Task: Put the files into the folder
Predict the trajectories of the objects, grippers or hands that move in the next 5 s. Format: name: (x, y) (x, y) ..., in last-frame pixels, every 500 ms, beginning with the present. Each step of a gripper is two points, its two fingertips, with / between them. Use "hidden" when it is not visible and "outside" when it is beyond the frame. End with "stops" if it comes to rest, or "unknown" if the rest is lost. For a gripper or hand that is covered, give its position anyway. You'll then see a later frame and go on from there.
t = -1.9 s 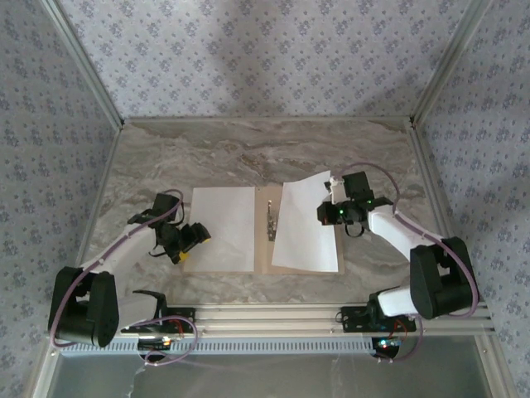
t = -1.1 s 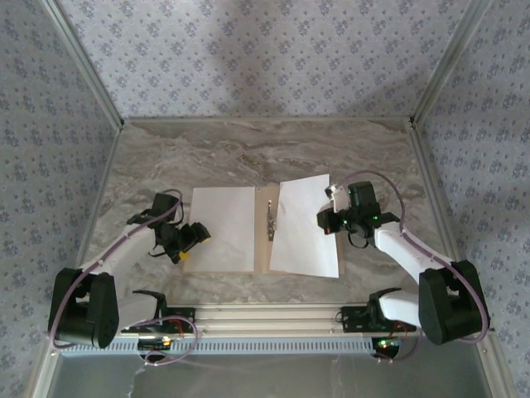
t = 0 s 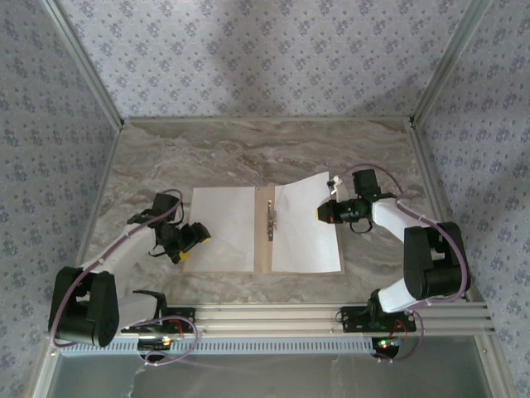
robot's left gripper: (189, 254)/(206, 240) (189, 255)/(207, 241) (190, 255)/(207, 240) (190, 255)/(207, 240) (190, 255)/(207, 240) (190, 255)/(207, 240) (190, 255)/(207, 240) (189, 256)/(207, 242) (186, 249)/(204, 236) (208, 211)/(230, 205) (244, 190)/(265, 189)
robot's right gripper: (316, 215)/(316, 215) (314, 214)/(315, 214) (315, 214)/(318, 215) (319, 213)/(323, 214) (321, 213)/(323, 213) (323, 212)/(324, 212) (320, 213)/(323, 214) (317, 213)/(329, 217) (329, 203)/(344, 210) (326, 202)/(340, 209) (308, 233)/(322, 240)

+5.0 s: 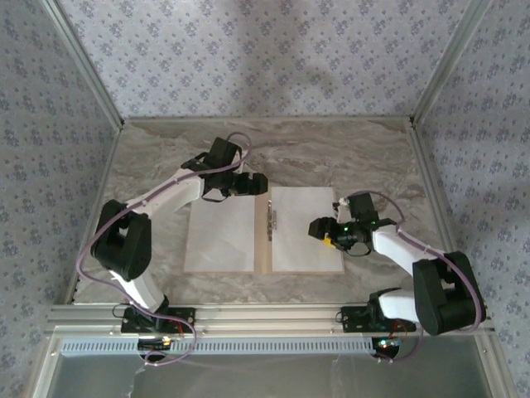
white paper sheets: (305, 228) (305, 228) (305, 228) (305, 228) (305, 228) (305, 228) (305, 228) (308, 227) (322, 222) (330, 219) (331, 219)
brown folder with metal clip: (263, 230) (263, 230) (263, 230) (263, 230) (263, 230) (263, 230) (263, 230) (267, 229) (282, 223) (290, 221) (291, 221)
robot's left gripper: (244, 190)/(265, 188) (249, 194)/(269, 192) (254, 196)/(274, 193) (267, 199)/(285, 196) (276, 202)/(293, 200) (263, 203)/(281, 204) (210, 230)/(225, 225) (204, 254)/(217, 249) (221, 246)/(235, 242) (229, 246)/(243, 243) (230, 246)/(244, 242)
robot's right gripper: (308, 232)/(322, 240) (303, 234)/(317, 241) (302, 234)/(317, 240) (303, 228)/(317, 235) (302, 223)/(316, 230) (297, 223)/(311, 230) (278, 208)/(296, 213) (270, 214)/(286, 217) (276, 214)/(290, 215) (287, 213)/(300, 214) (291, 213)/(301, 214)

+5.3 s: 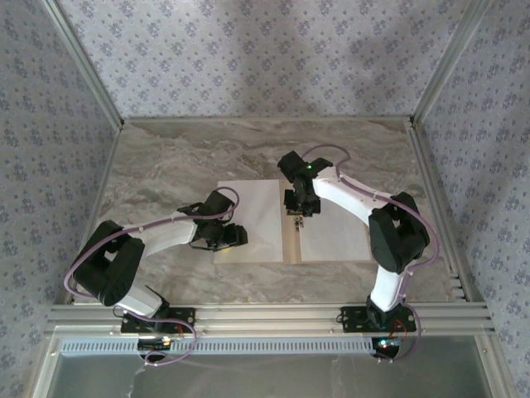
robot's right gripper: (294, 213)/(301, 214) (295, 215)/(301, 216) (295, 216)/(299, 216) (296, 218)/(299, 218) (297, 220)/(301, 220) (299, 220)/(301, 220) (300, 222)/(301, 222) (300, 224)/(301, 224) (300, 227)/(301, 227) stops

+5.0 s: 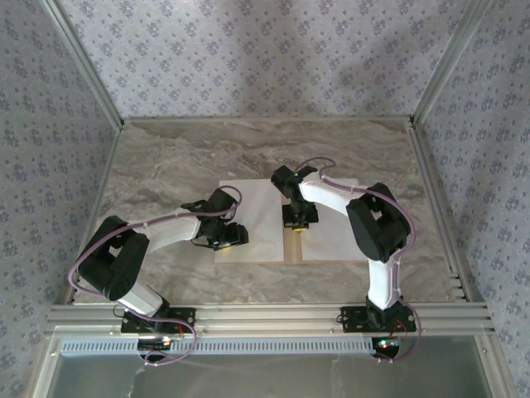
robot's left gripper: (230, 246)/(244, 242) (230, 246)/(244, 242) (230, 246)/(244, 242) (230, 246)/(244, 242) (230, 246)/(244, 242) (230, 246)/(244, 242) (228, 244)/(246, 240) (219, 229)/(247, 224) (194, 253)/(222, 246) (201, 266)/(217, 259) (204, 264)/(214, 259)
robot's right gripper: (300, 229)/(301, 229) (302, 230)/(303, 230) (302, 230)/(303, 230) (303, 230)/(303, 230) (303, 228)/(303, 228) (302, 218)/(303, 218) (296, 195)/(304, 196) (317, 212)/(332, 217) (327, 225)/(342, 235) stops

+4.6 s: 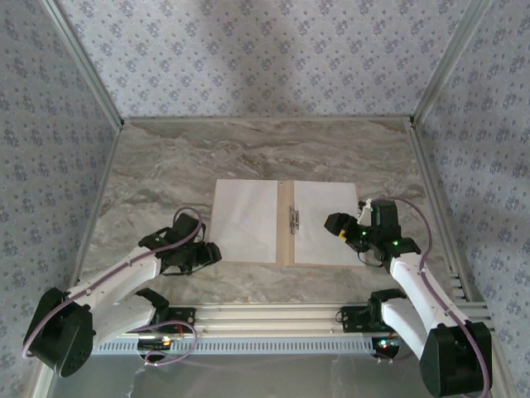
white paper sheets: (327, 222) (327, 222) (327, 222) (327, 222) (329, 222) (323, 222) (296, 222) (278, 220) (272, 218) (268, 216) (271, 208)
brown folder with metal clip: (286, 222) (286, 222) (286, 222) (286, 222) (288, 221) (282, 218) (260, 213) (251, 210) (255, 208) (260, 206) (265, 201)
robot's left gripper: (203, 265)/(217, 258) (205, 265)/(214, 259) (204, 264)/(213, 259) (206, 260)/(212, 256) (210, 257)/(213, 254) (209, 250)/(210, 250) (189, 228)/(189, 227) (176, 218)/(176, 218) (205, 214)/(205, 214) (248, 221)/(249, 221) (282, 219)/(282, 219)
robot's right gripper: (325, 223)/(339, 234) (324, 224)/(337, 235) (322, 225)/(336, 236) (321, 227)/(334, 239) (320, 229)/(333, 240) (319, 225)/(332, 236) (319, 215)/(332, 226) (319, 217)/(333, 228) (317, 215)/(330, 226) (322, 214)/(336, 227) (334, 218)/(351, 233)

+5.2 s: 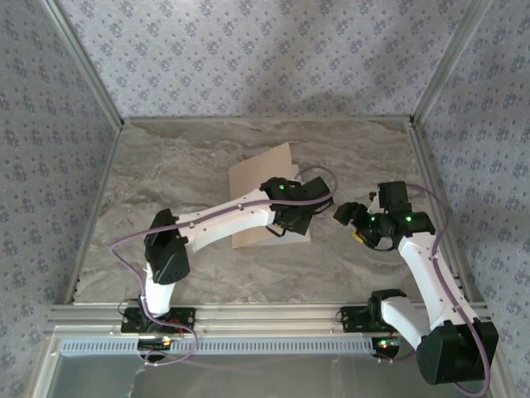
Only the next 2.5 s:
robot's left gripper: (291, 221)/(292, 221) (302, 224)/(311, 227) (289, 210)/(304, 217) (170, 185)/(203, 182) (119, 209)/(148, 196) (135, 203)/(164, 195)
robot's right gripper: (336, 218)/(353, 233) (340, 214)/(355, 231) (344, 207)/(360, 222) (358, 187)/(384, 201) (363, 191)/(392, 199) (354, 193)/(383, 195)

